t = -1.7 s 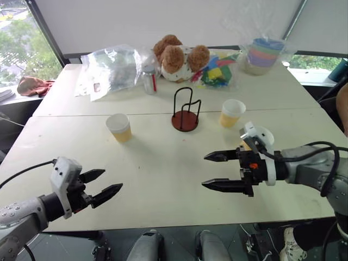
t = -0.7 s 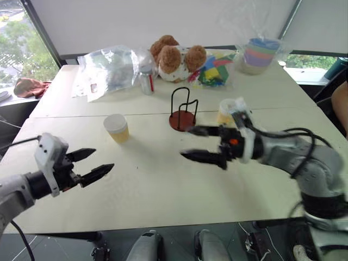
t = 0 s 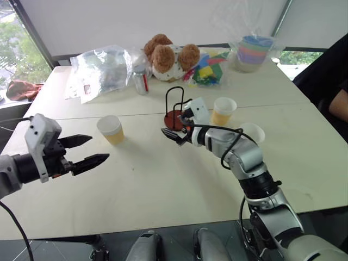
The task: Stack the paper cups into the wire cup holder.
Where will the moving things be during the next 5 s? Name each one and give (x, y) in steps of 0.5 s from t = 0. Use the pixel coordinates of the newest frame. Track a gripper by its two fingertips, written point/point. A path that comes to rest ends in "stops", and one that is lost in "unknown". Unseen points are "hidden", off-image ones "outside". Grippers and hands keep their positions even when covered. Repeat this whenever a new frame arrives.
wire cup holder with wooden base: (178, 113) (174, 112) (172, 118) (175, 148) (174, 157) stops
yellow and white paper cup: (248, 138) (248, 138) (248, 138) (248, 139) (250, 139) (250, 139) (250, 139) (250, 139) (223, 130) (197, 122) (179, 128)
left gripper: (93, 137)/(110, 154) (94, 137)/(112, 154) (97, 138)/(115, 155) (104, 144)/(119, 162) (108, 145)/(122, 163) (115, 140)/(127, 159) (127, 136)/(137, 157) (133, 137)/(142, 160) (127, 138)/(137, 161) (122, 140)/(132, 162) (120, 140)/(130, 162)
right gripper: (174, 117)/(160, 129) (169, 116)/(162, 128) (167, 121)/(166, 132) (175, 150)/(175, 153) (185, 161)/(184, 169) (216, 158)/(215, 173) (248, 137)/(248, 152) (252, 135)/(253, 148) (229, 128)/(228, 141) (207, 120)/(203, 133) (189, 124)/(187, 137)

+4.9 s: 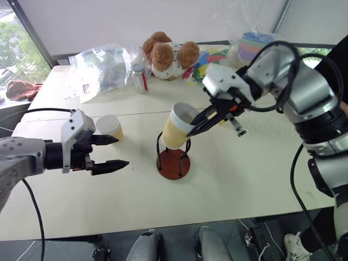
yellow and white paper cup: (179, 125) (177, 140) (174, 153) (171, 153) (171, 153) (171, 153) (171, 153) (172, 154) (173, 155) (174, 155) (176, 154)
yellow and white paper cup: (224, 111) (224, 111) (223, 111) (219, 110) (217, 108) (207, 103) (181, 120) (178, 132) (175, 144) (175, 151) (177, 150)
left gripper: (119, 140)/(129, 163) (122, 139)/(132, 161) (122, 135)/(133, 156) (114, 117)/(127, 139) (119, 119)/(132, 140) (119, 129)/(130, 151) (124, 134)/(134, 157) (113, 127)/(125, 149) (102, 120)/(116, 142) (89, 116)/(103, 137) (95, 115)/(103, 138)
right gripper: (190, 123)/(186, 136) (182, 126)/(189, 142) (182, 123)/(196, 141) (218, 99)/(219, 116) (217, 106)/(216, 113) (212, 103)/(211, 109) (193, 118)/(191, 128) (188, 103)/(192, 120) (183, 88)/(193, 113) (189, 83)/(196, 109) (200, 110)/(199, 133)

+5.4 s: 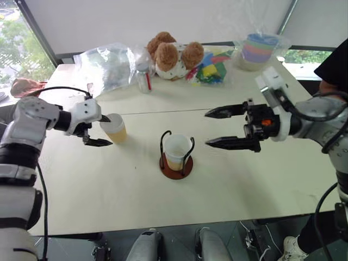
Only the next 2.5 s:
yellow and white paper cup: (114, 128) (138, 105) (170, 107) (174, 128) (177, 146) (171, 147)
left gripper: (111, 121)/(113, 143) (133, 100)/(139, 118) (162, 102)/(170, 118) (168, 123)/(172, 138) (182, 128)/(163, 150) (139, 114)/(146, 133)
right gripper: (204, 115)/(205, 143) (217, 116)/(216, 143) (228, 119)/(225, 145) (229, 119)/(223, 146) (227, 119)/(220, 145) (228, 123)/(215, 137)

